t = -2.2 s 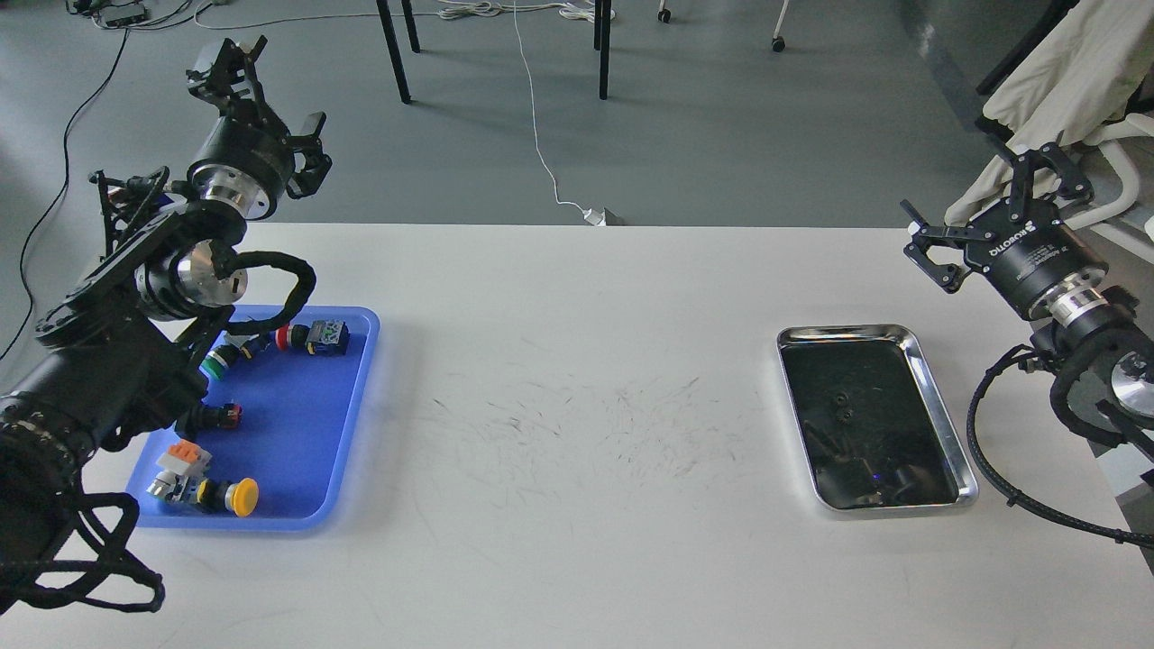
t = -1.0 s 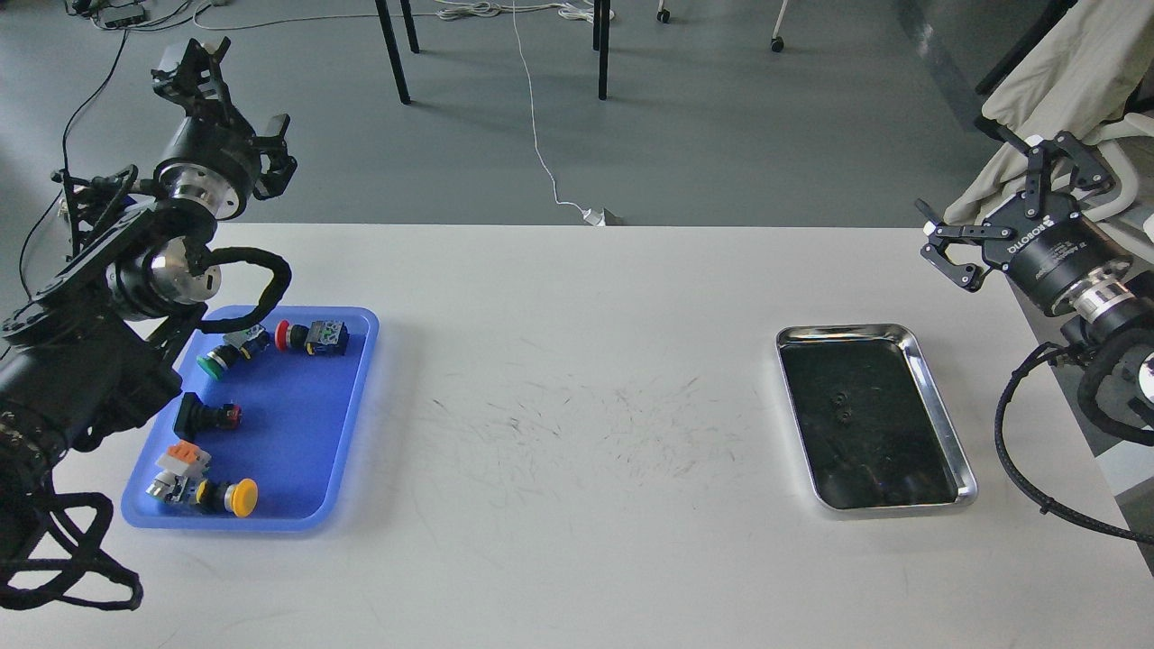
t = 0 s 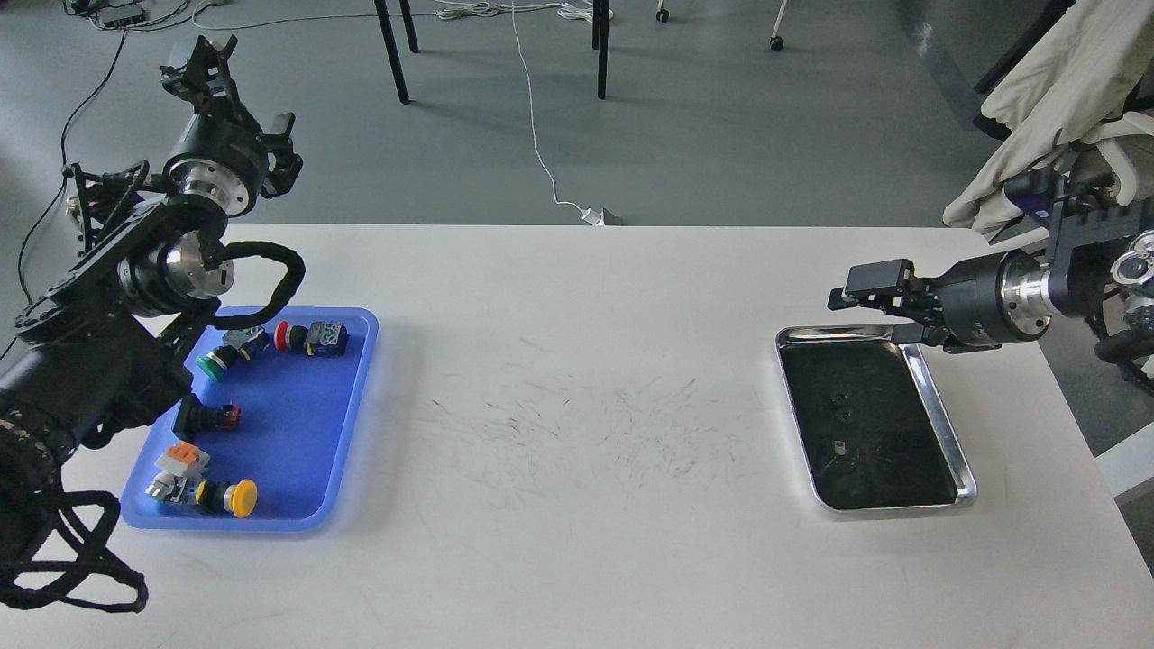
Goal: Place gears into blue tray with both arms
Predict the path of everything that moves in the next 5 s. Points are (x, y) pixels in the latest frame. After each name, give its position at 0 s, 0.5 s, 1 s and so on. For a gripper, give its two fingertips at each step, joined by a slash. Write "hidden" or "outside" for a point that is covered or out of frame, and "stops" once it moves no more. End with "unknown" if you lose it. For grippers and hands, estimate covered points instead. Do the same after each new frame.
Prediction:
small black gear: (842, 397) (842, 397) (842, 397) hidden hidden (809, 364) (714, 295) (611, 340) (523, 392) (530, 428) (554, 447)
robot's left gripper: (224, 46)/(282, 115) (225, 48)/(282, 117) (215, 65)/(272, 132) (214, 65)/(271, 132) (213, 65)/(271, 132) (213, 65)/(270, 132) (204, 65)/(262, 132) (196, 65)/(254, 133) (194, 67)/(251, 135) (175, 64)/(234, 132) (162, 62)/(223, 131)
robot's right gripper: (834, 296)/(891, 330) (809, 369)/(876, 382) (799, 390)/(861, 393) (800, 393)/(850, 393) (809, 397)/(855, 398) (825, 394)/(826, 394) (729, 287)/(731, 288) (515, 329)/(516, 330) (505, 378)/(507, 379) (539, 426)/(542, 427) (532, 430)/(586, 451)

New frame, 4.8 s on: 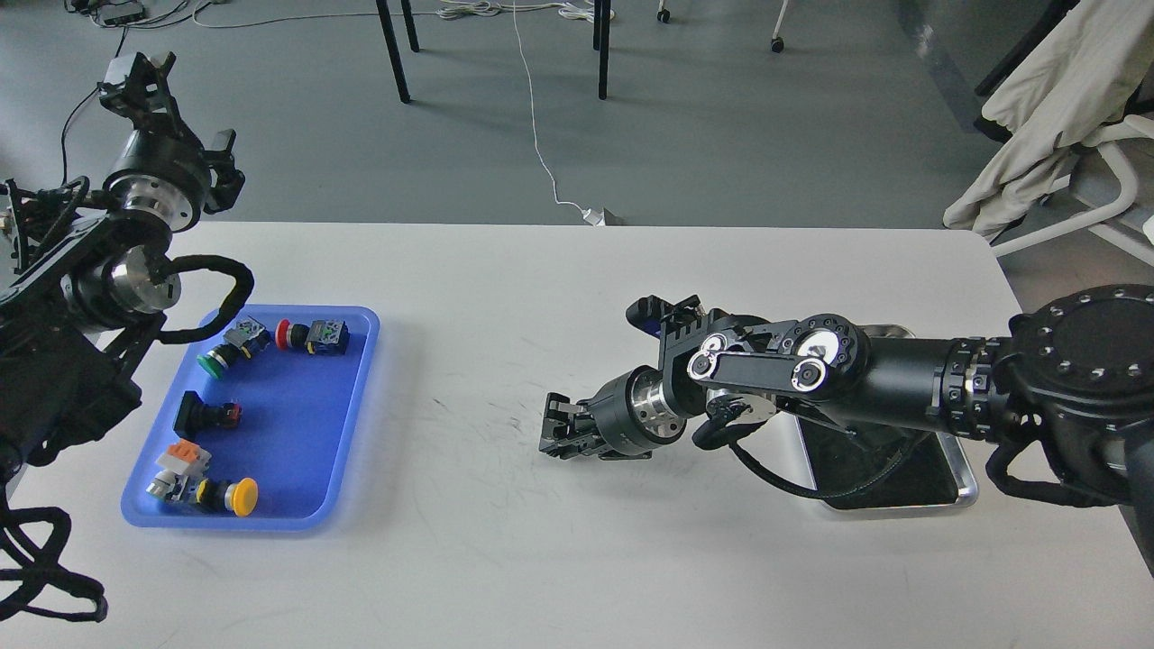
small black gear: (552, 445) (559, 449) (557, 447) (557, 447) (557, 447) (557, 447) (557, 447) (557, 447) (559, 447) (442, 375) (312, 350)
robot's left gripper: (162, 62)/(222, 130) (166, 64)/(225, 133) (173, 67)/(231, 135) (227, 16)/(279, 93) (426, 184)/(391, 212) (545, 430)/(503, 371) (582, 458)/(543, 405) (586, 461)/(552, 422) (566, 454)/(559, 446) (516, 388)/(511, 383) (294, 362)/(287, 358)
robot's right gripper: (541, 439)/(565, 448) (529, 403)/(589, 430) (462, 228)/(514, 282) (852, 45)/(797, 130) (1056, 199)/(966, 240) (998, 212)/(919, 259) (949, 211)/(881, 266) (959, 204)/(888, 260) (973, 195)/(899, 250) (984, 186)/(908, 241) (982, 181)/(905, 237)

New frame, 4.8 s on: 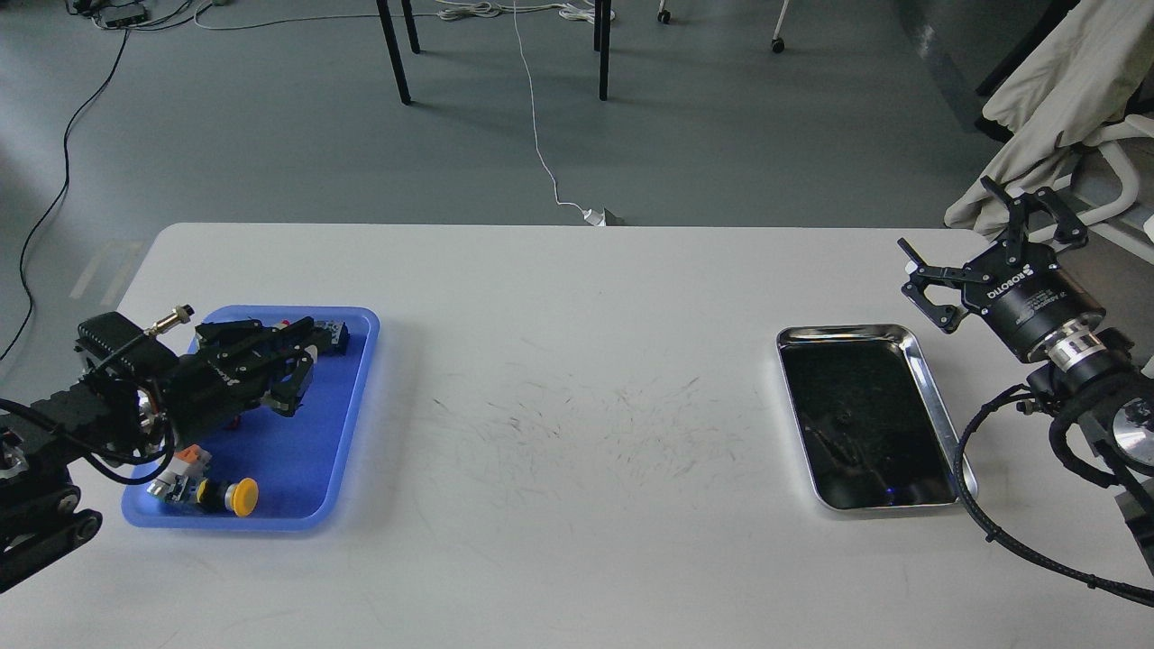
small black gear: (319, 335) (297, 382) hidden (285, 397) stops
small black gear: (844, 416) (844, 416) (844, 416) (844, 416) (844, 416) (844, 416) (844, 416) hidden hidden hidden (814, 354)
robot's left gripper: (325, 335)/(320, 331) (308, 386)/(297, 380) (307, 394)/(251, 369) (280, 182)/(216, 178) (257, 36)/(277, 113) (299, 65)/(338, 139) (285, 59)/(327, 133) (260, 49)/(305, 123) (254, 50)/(299, 124) (254, 58)/(299, 131) (251, 60)/(296, 133)
robot's right gripper: (983, 182)/(907, 237) (980, 179)/(904, 235) (982, 179)/(906, 235) (981, 171)/(904, 228) (934, 125)/(868, 201) (814, 275)/(856, 328) (858, 385)/(923, 403) (830, 404)/(895, 412) (818, 420)/(873, 416) (820, 422)/(841, 420) (820, 357)/(821, 357)

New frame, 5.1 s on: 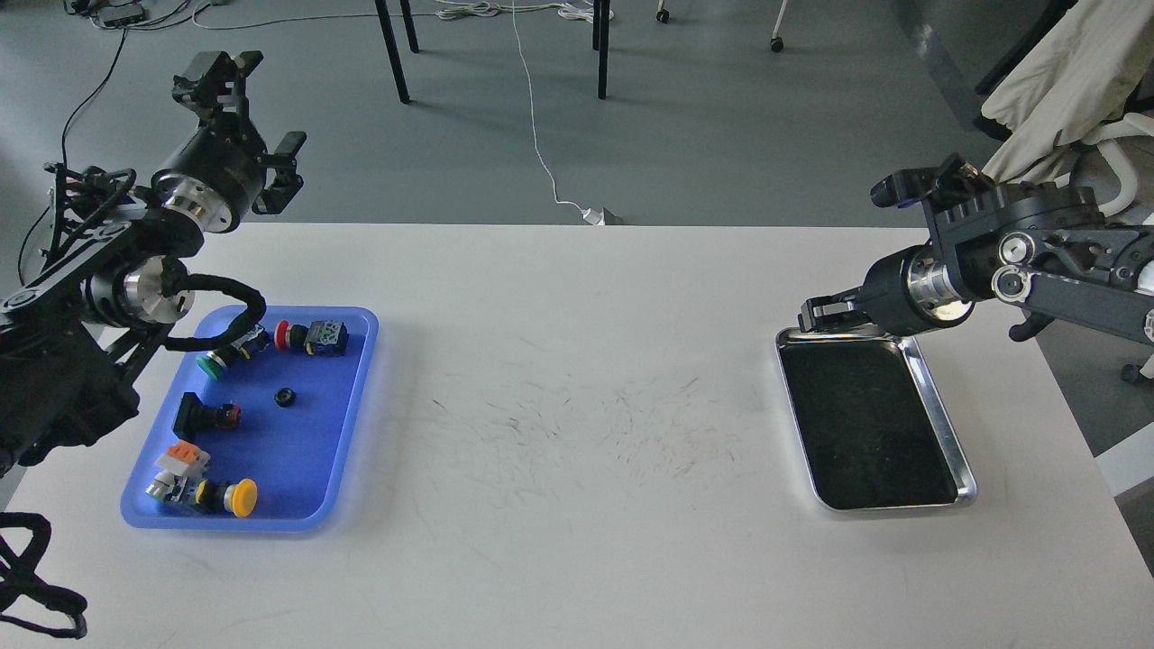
small black gear: (808, 321) (564, 308) (491, 382) (473, 425) (486, 441) (499, 456) (501, 458) (500, 458) hidden (499, 458) (499, 458)
robot's left gripper: (249, 60)/(294, 133) (245, 59)/(290, 132) (242, 59)/(287, 131) (227, 55)/(273, 128) (217, 50)/(264, 123) (219, 52)/(265, 125) (233, 59)/(273, 133) (282, 39)/(295, 116) (482, 227)/(430, 232) (527, 460)/(486, 400) (533, 468)/(498, 424)
robot's right gripper: (813, 319)/(814, 319) (588, 295)/(589, 295) (493, 382)/(495, 383) (471, 424)/(473, 424) (497, 452)/(501, 453) (481, 441)/(539, 455) (437, 273)/(489, 316) (795, 40)/(759, 129) (1094, 211)/(1003, 258) (1068, 213)/(982, 261) (1035, 206)/(954, 258)

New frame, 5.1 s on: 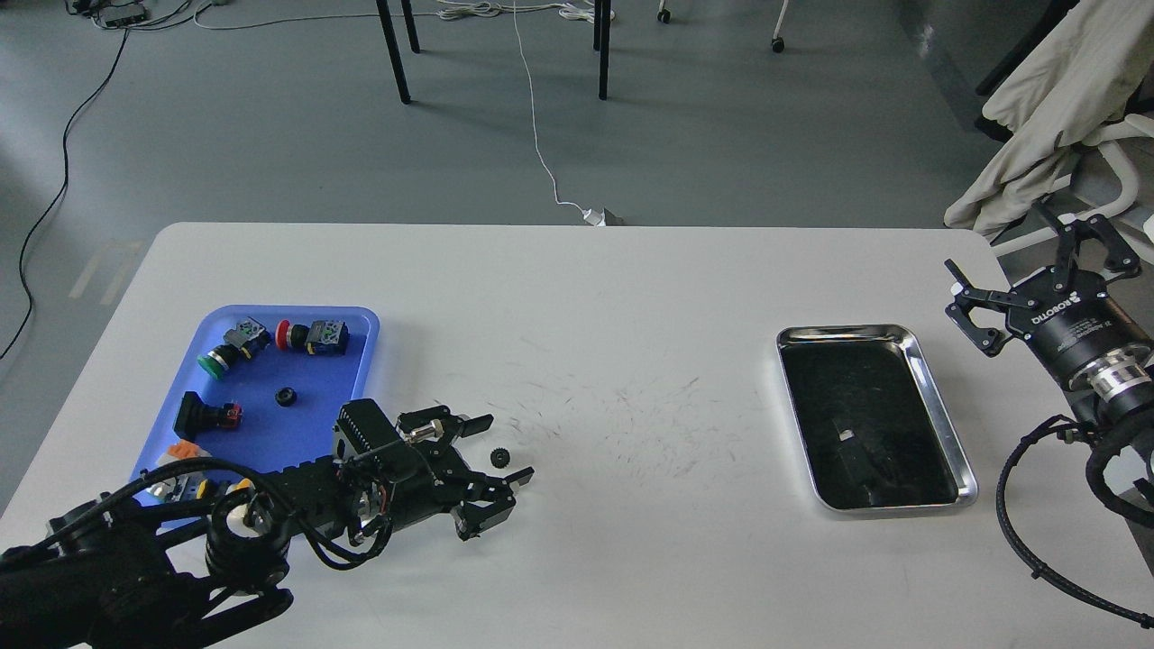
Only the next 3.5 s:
small black gear: (499, 458) (441, 444) (362, 425) (304, 423) (294, 430) stops
robot's left gripper: (529, 469)/(497, 429) (505, 461)/(502, 457) (382, 364)/(377, 359) (307, 424)/(301, 419) (304, 440)/(245, 410) (286, 232)/(223, 222) (265, 62)/(276, 136) (261, 76)/(314, 145)
robot's right gripper: (1035, 205)/(954, 258) (1038, 206)/(956, 258) (1041, 198)/(958, 251) (1036, 199)/(953, 252) (1040, 198)/(957, 252) (1042, 152)/(954, 209) (967, 100)/(882, 161) (979, 104)/(893, 161)

